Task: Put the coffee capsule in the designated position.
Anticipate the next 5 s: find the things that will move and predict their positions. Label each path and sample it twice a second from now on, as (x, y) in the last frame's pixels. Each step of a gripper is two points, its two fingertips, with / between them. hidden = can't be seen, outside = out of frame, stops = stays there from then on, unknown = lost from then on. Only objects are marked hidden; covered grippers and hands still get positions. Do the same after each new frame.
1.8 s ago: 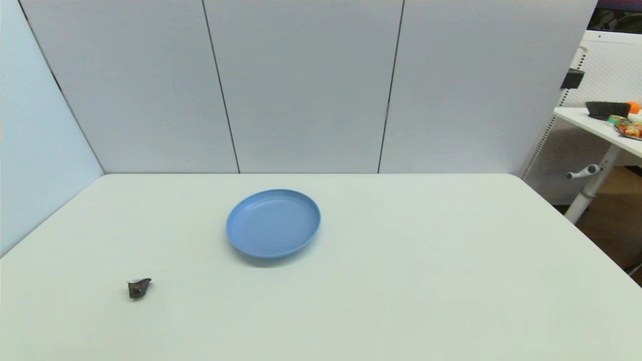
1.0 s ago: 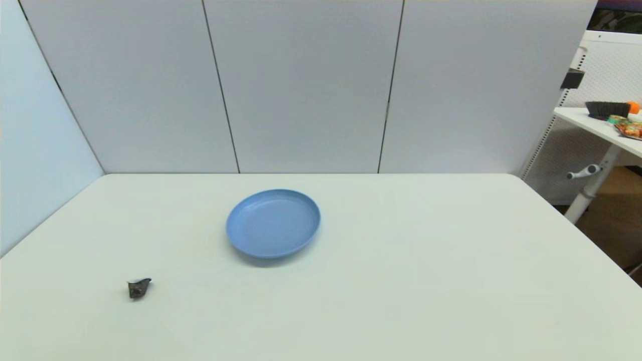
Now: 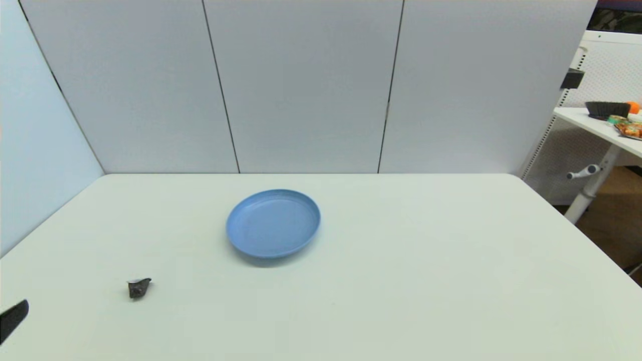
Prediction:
robot's left gripper: outside/(27, 296) (67, 219)/(119, 257) (134, 231)/(113, 295) (154, 247)/(132, 306) (144, 255)/(123, 313) (147, 261)/(128, 318) (144, 270)/(122, 327) (145, 271)/(124, 326) (143, 276)/(121, 331) (143, 275)/(122, 328) (145, 271)/(125, 323)

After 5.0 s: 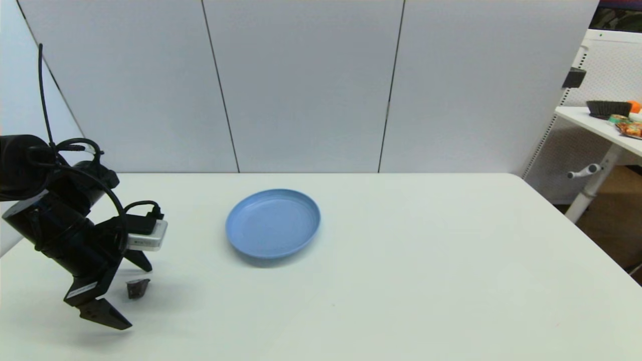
robot's left gripper: (145, 271)/(125, 323) (146, 271)/(127, 322) (145, 271)/(126, 322) (147, 269)/(128, 319) (148, 267)/(130, 317) (148, 267)/(130, 317) (148, 267)/(130, 317) (151, 259)/(136, 308) (146, 256)/(132, 304) (144, 253)/(130, 300) (142, 260)/(126, 308)

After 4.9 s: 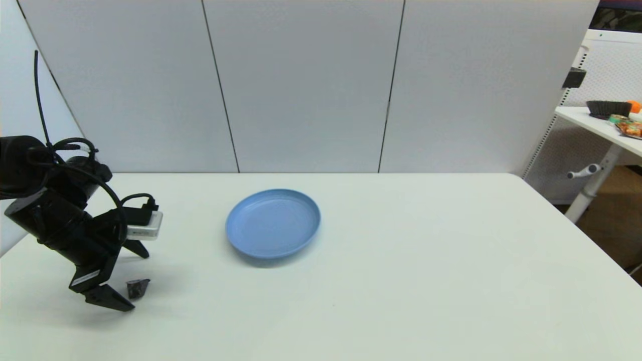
dark coffee capsule: (138, 288) (138, 288) (140, 283) (141, 278) (142, 273) (149, 249) (202, 168) (268, 145) (280, 159) (281, 166) (280, 182)
robot's left gripper: (142, 259)/(127, 306) (142, 261)/(126, 309) (144, 260)/(128, 308) (142, 267)/(132, 299) (140, 277)/(136, 288) (148, 250)/(145, 261) (209, 166)/(210, 174) (270, 144)/(274, 150) (282, 160)/(286, 166) (281, 162)/(286, 168) (278, 159)/(288, 175)

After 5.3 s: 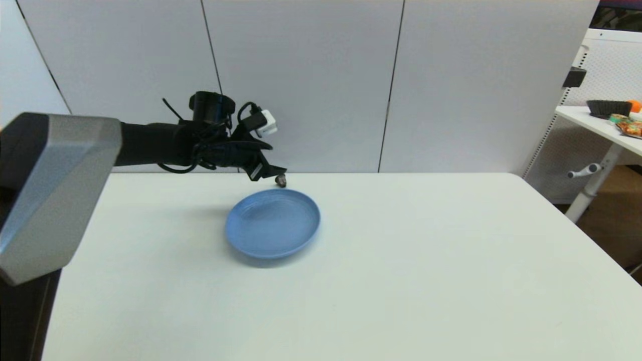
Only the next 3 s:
robot's left gripper: (268, 148)/(283, 170) (211, 159)/(232, 197) (77, 226)/(117, 300) outside outside outside outside

